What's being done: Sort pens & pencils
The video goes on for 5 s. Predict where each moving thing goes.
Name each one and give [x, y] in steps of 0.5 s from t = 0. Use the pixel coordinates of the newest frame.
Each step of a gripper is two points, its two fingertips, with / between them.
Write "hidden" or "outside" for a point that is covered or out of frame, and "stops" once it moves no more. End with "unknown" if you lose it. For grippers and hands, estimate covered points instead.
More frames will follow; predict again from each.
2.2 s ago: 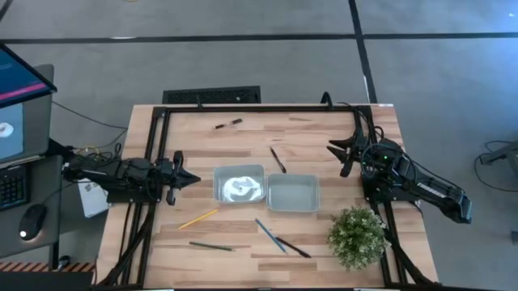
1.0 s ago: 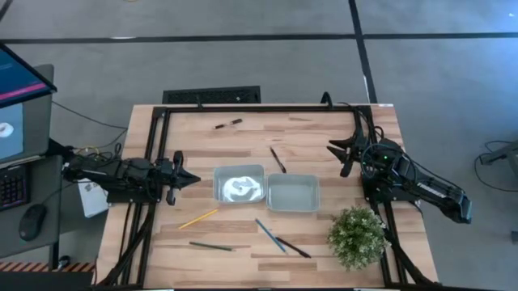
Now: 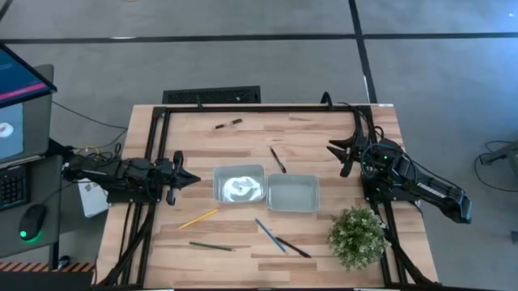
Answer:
robot's right gripper: [327, 147]/[329, 141] [327, 147]/[329, 141] [327, 147]/[329, 141] [327, 147]/[329, 141] [327, 147]/[329, 141] [327, 147]/[329, 141] [333, 138]/[335, 132] [332, 134]/[334, 128] [310, 124]/[312, 119] [291, 117]/[294, 111] [287, 114]/[290, 109]

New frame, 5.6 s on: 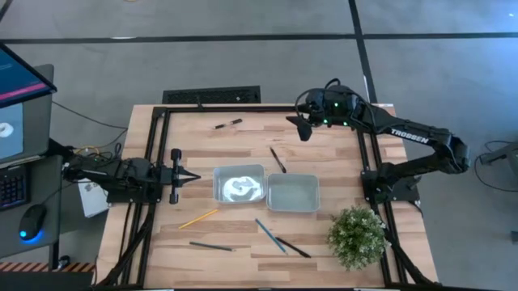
robot's right gripper: [286, 118]/[292, 108] [288, 116]/[295, 106] [280, 126]/[287, 116] [277, 133]/[284, 124] [275, 144]/[282, 135] [275, 156]/[281, 147] [273, 158]/[279, 149] [272, 158]/[279, 149] [272, 158]/[278, 149] stops

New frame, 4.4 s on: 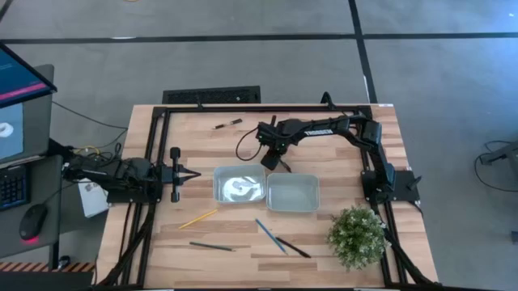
slim black pen: [281, 160] [283, 158] [285, 155] [290, 146] [293, 154] [294, 179] [293, 190] stops
robot's right gripper: [274, 156]/[276, 152] [275, 155]/[276, 152] [277, 151]/[278, 148] [278, 143]/[280, 140] [278, 149]/[280, 146] [281, 178]/[282, 175] [280, 187]/[282, 184] [283, 186]/[284, 183] stops

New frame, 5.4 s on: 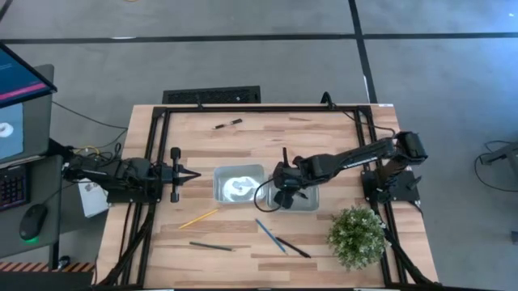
robot's right gripper: [280, 187]/[283, 182] [280, 203]/[282, 197] [280, 223]/[281, 209] [287, 224]/[288, 209] [284, 240]/[287, 226] [294, 258]/[301, 246] [297, 265]/[304, 252] [297, 265]/[304, 253] [297, 264]/[304, 253] [299, 264]/[304, 257] [300, 262]/[302, 259]

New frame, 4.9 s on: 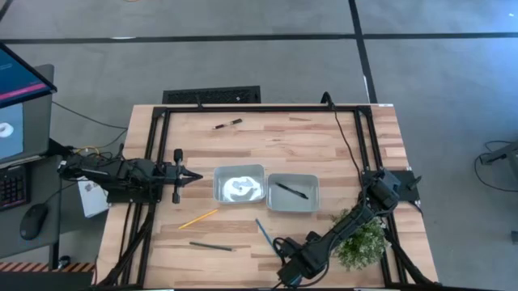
robot's right gripper: [300, 262]/[302, 259] [300, 262]/[302, 259] [300, 261]/[302, 258] [301, 247]/[303, 243] [303, 221]/[305, 218] [303, 200]/[305, 197] [301, 200]/[302, 197] [302, 204]/[303, 201] [301, 204]/[303, 200] [303, 199]/[305, 194] [283, 161]/[284, 155]

